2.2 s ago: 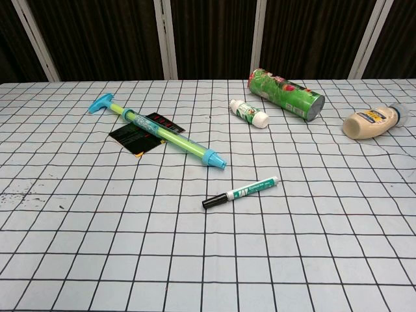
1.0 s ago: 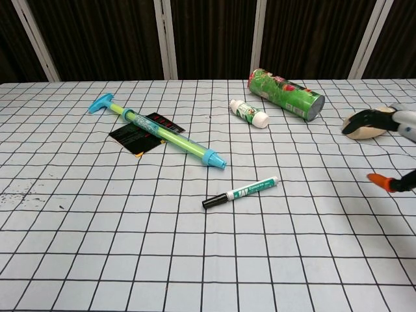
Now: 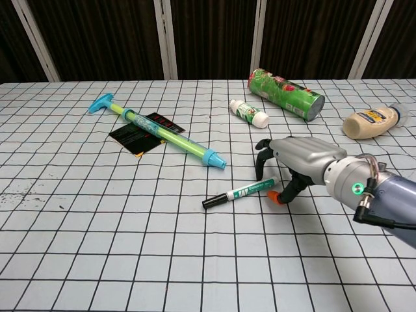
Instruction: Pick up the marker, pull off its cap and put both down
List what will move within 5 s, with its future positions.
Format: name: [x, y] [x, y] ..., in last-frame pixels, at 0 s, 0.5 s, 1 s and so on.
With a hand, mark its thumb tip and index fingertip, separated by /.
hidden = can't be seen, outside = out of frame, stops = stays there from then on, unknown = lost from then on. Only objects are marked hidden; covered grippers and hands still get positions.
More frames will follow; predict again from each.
white and green marker: [249, 189] [248, 191] [250, 193] [261, 181] [272, 142] [252, 121] [215, 120] [183, 124] [167, 128] stops
black marker cap: [215, 201] [213, 202] [213, 202] [222, 187] [232, 142] [207, 118] [166, 119] [134, 124] [118, 128] [117, 129] [114, 127]
left robot hand: outside outside outside outside outside outside outside [10, 134]/[21, 89] [40, 139]/[55, 100] [78, 144]/[90, 111] [107, 149]/[117, 120]
right robot hand: [269, 194]/[259, 179] [263, 195]/[256, 182] [262, 197]/[257, 185] [273, 184]/[269, 172] [286, 148]/[284, 135] [266, 127]/[265, 114] [230, 126]/[229, 113] [199, 130]/[200, 117] [184, 134]/[185, 120] stops

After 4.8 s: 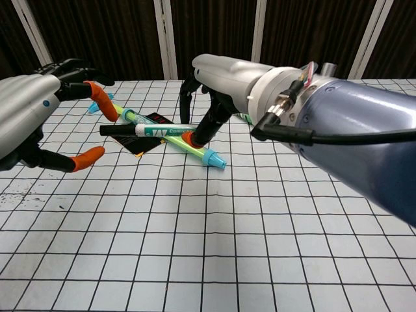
white and green marker: [167, 131] [165, 130] [167, 132] [168, 131] [172, 133] [170, 133] [168, 133] [193, 135] [244, 168] [257, 181] [261, 186]
black marker cap: [118, 130] [115, 130] [117, 133] [118, 131] [123, 133] [120, 132] [116, 130] [79, 127] [25, 162] [30, 190] [29, 190]
left robot hand: [102, 150]/[114, 119] [111, 148]/[119, 121] [116, 148]/[123, 124] [112, 142]/[116, 120] [110, 144]/[113, 125] [112, 140]/[112, 123] [109, 138]/[108, 122] [72, 136]/[69, 119] [18, 170]/[16, 155] [40, 189]/[50, 117] outside
right robot hand: [184, 136]/[185, 123] [182, 136]/[183, 122] [184, 137]/[185, 123] [185, 136]/[187, 123] [188, 138]/[189, 125] [186, 138]/[187, 125] [188, 139]/[189, 126] [213, 141]/[214, 128] [259, 174]/[259, 162] [281, 211]/[272, 152] [382, 132]/[369, 74]

